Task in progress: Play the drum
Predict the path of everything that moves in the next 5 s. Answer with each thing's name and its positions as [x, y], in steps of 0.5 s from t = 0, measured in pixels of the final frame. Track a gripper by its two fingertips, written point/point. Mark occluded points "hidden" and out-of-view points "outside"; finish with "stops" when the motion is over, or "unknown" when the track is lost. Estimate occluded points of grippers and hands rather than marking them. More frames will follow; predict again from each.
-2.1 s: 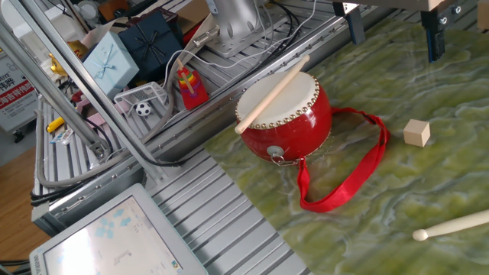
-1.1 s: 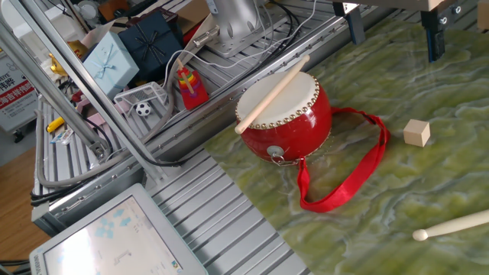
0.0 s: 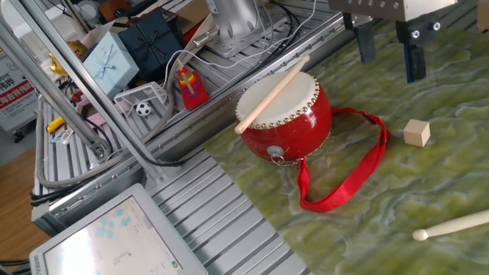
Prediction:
gripper: [394, 68]/[390, 66] [402, 64]/[398, 62] [433, 70]/[429, 67] [466, 79]/[462, 76] [472, 77]/[469, 74] [461, 73]/[458, 70] [467, 79]/[463, 76] [466, 81]/[462, 78] [487, 73]/[485, 70] outside outside

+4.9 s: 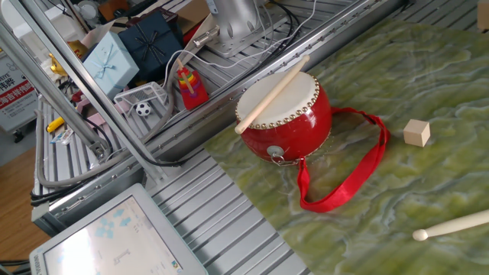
gripper: outside outside outside outside outside [463, 134]/[458, 130] [463, 176]/[459, 172] [485, 180]/[481, 176] [474, 181]/[469, 176] [487, 186]/[483, 182] [467, 217]/[464, 213]

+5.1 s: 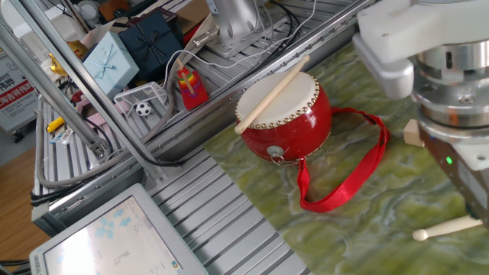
wooden drumstick with round tip: [487, 216] [487, 216] [487, 216] [487, 216] [486, 212] [481, 196] [479, 194] [482, 200] stops
gripper: [477, 212]/[473, 207] outside outside outside/[486, 207] outside/[486, 213] outside [483, 199]/[480, 195] [471, 189]/[468, 185] [482, 202]/[463, 178] [481, 198]/[463, 175] outside/[483, 174]

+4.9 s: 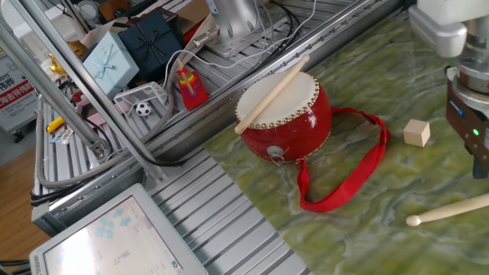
wooden drumstick with round tip: [483, 201] [483, 201] [484, 202] [484, 202] [484, 204] [484, 203] [483, 201] [483, 199] [473, 184] [450, 157] [425, 118]
gripper: outside/[480, 173] outside outside outside/[487, 188] outside/[487, 193] outside outside outside [480, 180]/[477, 176] [454, 150]/[451, 147] [430, 117]/[426, 115]

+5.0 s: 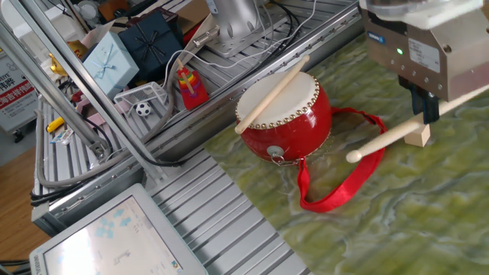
wooden drumstick with round tip: [425, 118] [418, 109] [418, 108] [418, 106] [416, 108] [418, 112] [438, 119] [434, 112] [392, 92] [351, 72] [324, 60]
gripper: [430, 117]/[426, 114] [420, 108]/[417, 106] [421, 105]/[417, 102] [421, 104]/[417, 102] [419, 106]/[415, 103] [422, 112]/[418, 110] [444, 118]/[439, 116] [454, 116]/[448, 115] [390, 91]/[385, 91] [344, 69]/[340, 70] [325, 58]/[321, 59]

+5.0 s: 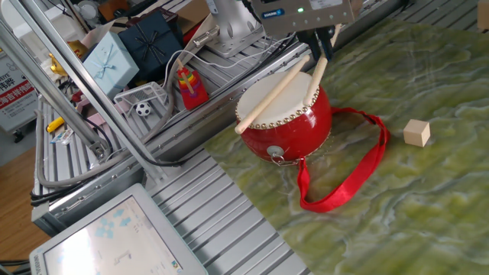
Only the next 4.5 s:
wooden drumstick with round tip: [324, 60] [333, 62] [336, 65] [329, 67] [304, 66] [278, 71] [275, 79] [280, 80] [281, 88] [285, 94]
gripper: [325, 58]/[321, 59] [334, 62]/[330, 62] [338, 67]/[335, 67] [329, 68]/[325, 68] [294, 63]/[291, 63] [275, 74]/[272, 74] [277, 78]/[274, 77] [283, 80]/[280, 79] [280, 87]/[278, 86] [286, 95]/[283, 94]

